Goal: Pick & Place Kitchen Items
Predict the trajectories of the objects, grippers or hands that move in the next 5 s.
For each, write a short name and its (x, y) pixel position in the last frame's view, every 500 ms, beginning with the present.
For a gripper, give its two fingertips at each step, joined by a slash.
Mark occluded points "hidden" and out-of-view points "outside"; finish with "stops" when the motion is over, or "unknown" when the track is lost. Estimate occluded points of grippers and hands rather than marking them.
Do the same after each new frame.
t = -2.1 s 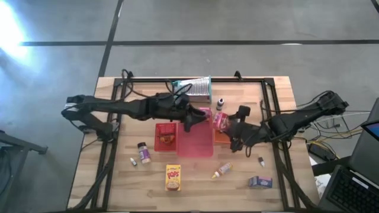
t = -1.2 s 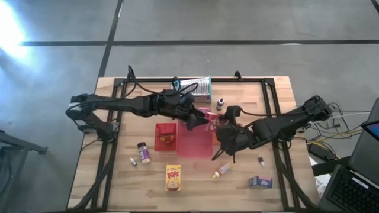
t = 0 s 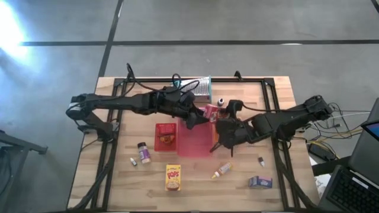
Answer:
red tea box: (212, 114) (207, 113) (205, 113) (205, 113) (204, 113) (205, 114) (205, 115) (205, 116) (205, 116) (204, 117) (197, 125)
robot's left gripper: (206, 115)/(209, 121) (201, 110)/(205, 116) (200, 113)/(205, 119) (201, 113)/(205, 118) (201, 114)/(204, 118) (198, 114)/(200, 118) (197, 115)/(200, 119) (198, 114)/(200, 119) (197, 115)/(200, 119) (195, 115)/(197, 120) (186, 122)/(187, 127)
robot's right gripper: (216, 121)/(220, 109) (212, 120)/(216, 109) (210, 120)/(213, 109) (209, 120)/(213, 109) (209, 121)/(213, 108) (214, 126)/(218, 113) (211, 129)/(215, 115) (209, 128)/(213, 114) (207, 131)/(211, 115) (211, 126)/(217, 110) (227, 118)/(237, 103)

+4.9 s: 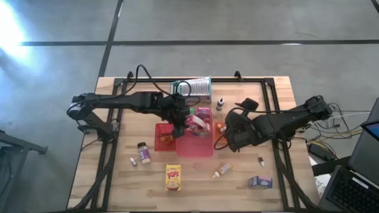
red tea box: (197, 125) (192, 128) (190, 126) (188, 124) stops
robot's left gripper: (187, 121)/(188, 126) (183, 122)/(183, 128) (183, 119)/(183, 124) (182, 118)/(182, 124) (181, 120)/(181, 125) (183, 120)/(183, 125) (182, 119)/(182, 126) (180, 117)/(180, 127) (175, 110)/(176, 120) (165, 105)/(169, 113) (162, 113)/(165, 121)
robot's right gripper: (226, 119)/(235, 104) (230, 115)/(241, 100) (233, 115)/(243, 101) (236, 114)/(247, 100) (238, 115)/(249, 102) (238, 115)/(248, 102) (237, 115)/(248, 102) (237, 115)/(248, 102) (236, 115)/(247, 103) (227, 116)/(238, 103) (225, 119)/(235, 107)

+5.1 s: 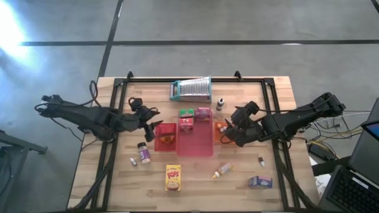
robot's left gripper: (160, 112)/(163, 120) (152, 115)/(155, 122) (154, 116)/(155, 123) (155, 117)/(157, 123) (155, 117)/(157, 123) (156, 117)/(157, 123) (156, 119)/(158, 124) (158, 120)/(159, 126) stops
robot's right gripper: (226, 119)/(235, 107) (227, 125)/(230, 120) (229, 126)/(230, 124) (224, 142)/(224, 142) (220, 154)/(220, 154) (216, 158)/(216, 157) (211, 175)/(208, 168) (211, 180)/(207, 172) (212, 183)/(208, 176) (217, 180)/(214, 174) (217, 179)/(215, 175)

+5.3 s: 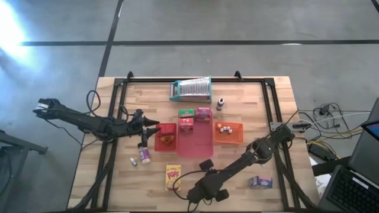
squeeze bottle with yellow tip: hidden hidden hidden (224, 141) (224, 132) (223, 132) (223, 134) stops
robot's left gripper: (159, 123)/(161, 128) (159, 123)/(161, 128) (159, 123)/(161, 128) (159, 123)/(161, 128) (159, 123)/(161, 128) (159, 123)/(161, 128) (159, 123)/(161, 128) (159, 123)/(161, 128) (159, 123)/(161, 128) (159, 123)/(161, 128) (160, 134)/(160, 140)
robot's right gripper: (216, 178)/(216, 177) (214, 178)/(214, 177) (211, 164)/(211, 162) (220, 139)/(220, 138) (225, 130)/(225, 128) (223, 129)/(223, 128) (221, 131)/(221, 130) (218, 134)/(218, 133) (217, 134)/(218, 131) (216, 134)/(217, 129) (211, 127)/(212, 122)

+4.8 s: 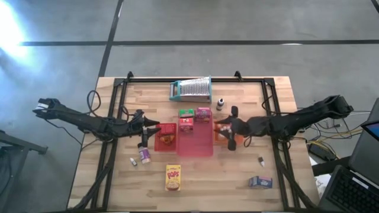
robot's left gripper: (159, 123)/(161, 128) (153, 145)/(152, 151) (138, 152)/(138, 157) (131, 155)/(130, 158) (133, 159)/(132, 163) (134, 164)/(132, 167) (136, 163)/(134, 167) (134, 161)/(132, 165) (137, 164)/(135, 167) (143, 167)/(140, 171) (145, 167)/(142, 173)

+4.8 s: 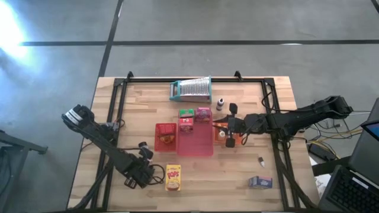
small white-capped bottle: hidden hidden hidden hidden (186, 145) (196, 141) (208, 154) (211, 169) (210, 174) stops
robot's left gripper: (145, 167)/(142, 173) (144, 167)/(142, 172) (147, 171)/(146, 175) (174, 158)/(175, 162) (186, 141)/(186, 146) (190, 137)/(189, 142) (208, 159)/(206, 163) (207, 174)/(205, 177) (207, 180)/(205, 182) stops
robot's right gripper: (212, 125)/(212, 123) (212, 125)/(212, 123) (212, 126)/(213, 123) (214, 138)/(214, 137) (213, 141)/(213, 141) (218, 133)/(218, 133) (225, 151)/(223, 148) (228, 164)/(224, 156) (220, 170)/(216, 162) (216, 172)/(212, 165) (215, 173)/(209, 163)

